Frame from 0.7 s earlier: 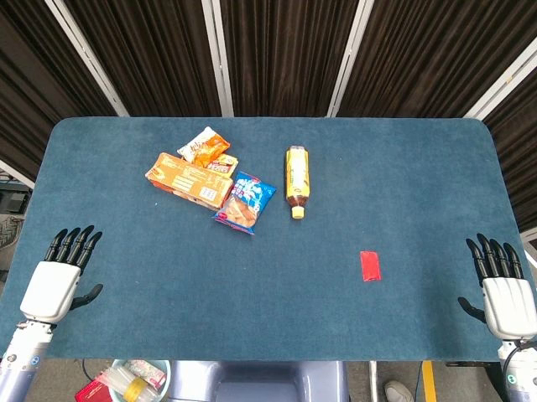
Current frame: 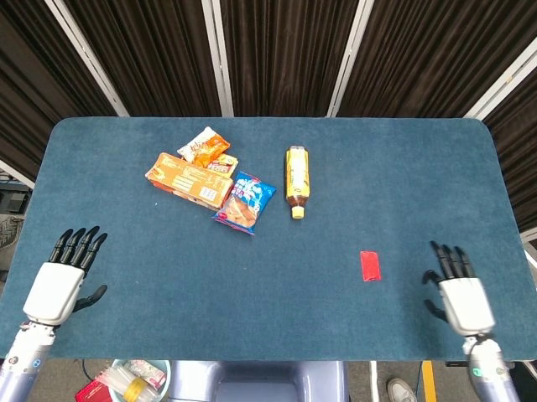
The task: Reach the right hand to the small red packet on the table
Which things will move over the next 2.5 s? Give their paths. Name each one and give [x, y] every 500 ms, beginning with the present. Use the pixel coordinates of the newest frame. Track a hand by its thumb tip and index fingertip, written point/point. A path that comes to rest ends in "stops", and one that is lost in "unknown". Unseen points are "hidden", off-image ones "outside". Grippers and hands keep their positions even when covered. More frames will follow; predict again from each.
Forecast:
left robot hand: [106, 286]/[106, 234] [108, 284]/[110, 233] [110, 282]/[112, 230] [109, 279]/[110, 227] [107, 277]/[108, 224] [106, 276]/[106, 224]
right robot hand: [425, 301]/[424, 282] [397, 299]/[392, 287] [387, 292]/[382, 280] [378, 286]/[374, 275] [375, 280]/[371, 273] [374, 276]/[371, 272]

